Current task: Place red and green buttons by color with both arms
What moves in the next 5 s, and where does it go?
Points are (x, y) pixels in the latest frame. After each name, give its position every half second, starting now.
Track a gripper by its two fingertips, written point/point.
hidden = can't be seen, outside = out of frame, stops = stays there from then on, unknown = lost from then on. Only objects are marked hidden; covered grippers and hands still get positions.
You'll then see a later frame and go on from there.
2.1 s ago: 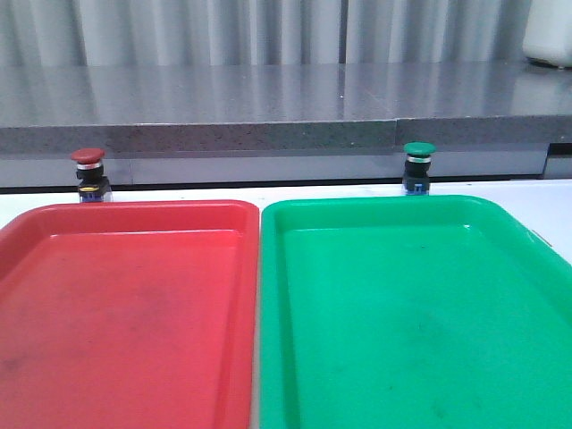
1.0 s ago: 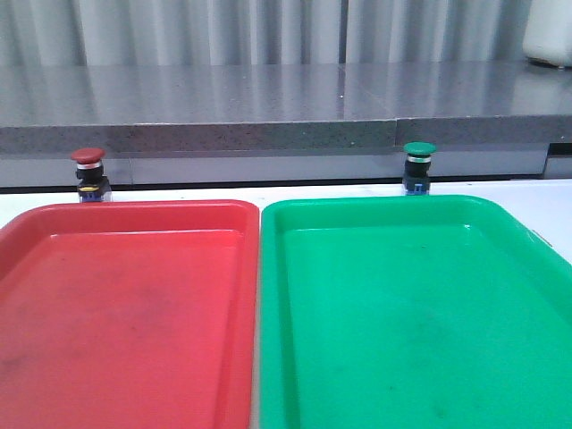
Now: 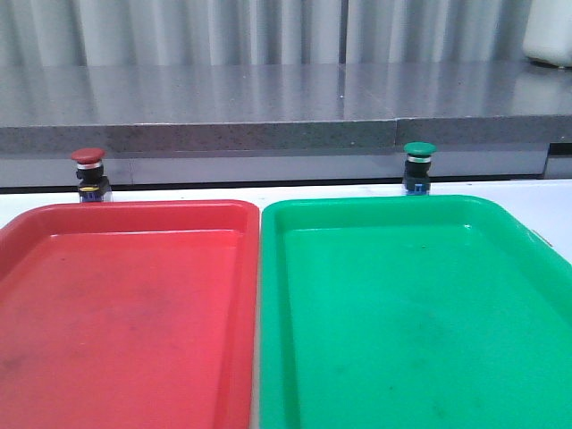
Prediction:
red push button: (91, 177) (91, 177) (91, 177) (91, 177) (91, 177) (92, 177) (93, 172) (79, 152) (66, 188) (71, 273) (68, 278)
robot's left gripper: outside outside outside outside (8, 79)/(77, 79) (59, 129)/(118, 133) (84, 143)/(110, 145) (57, 93)/(85, 94) (48, 137)/(81, 138) (57, 227)/(90, 231) (45, 229)/(103, 234)

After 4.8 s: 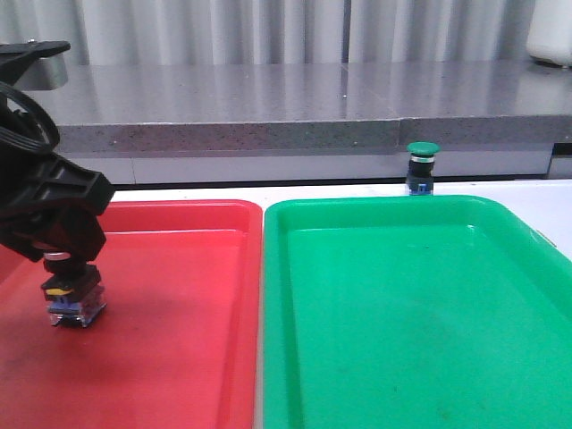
red push button: (70, 278) (65, 277) (60, 276) (55, 275) stops
green push button: (418, 170) (418, 170) (418, 170) (418, 170) (418, 170) (418, 170) (418, 170) (418, 170) (418, 170) (418, 170) (423, 151)
robot's left gripper: (54, 230)/(92, 234) (30, 143)/(95, 144) outside outside stops
robot's right gripper: outside outside outside outside outside outside outside (493, 34)/(568, 32) (418, 120)/(475, 118) (398, 156)/(450, 158) (406, 163)/(436, 165)

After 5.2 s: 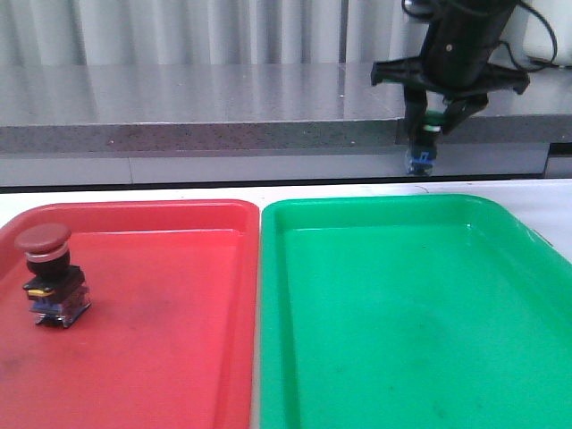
green push button: (425, 143) (421, 112) (430, 203) (436, 266) stops
robot's right gripper: (409, 132)/(440, 134) (398, 97)/(435, 95) (402, 224)/(443, 218) (402, 256)/(442, 249) (386, 165)/(456, 163) outside outside stops

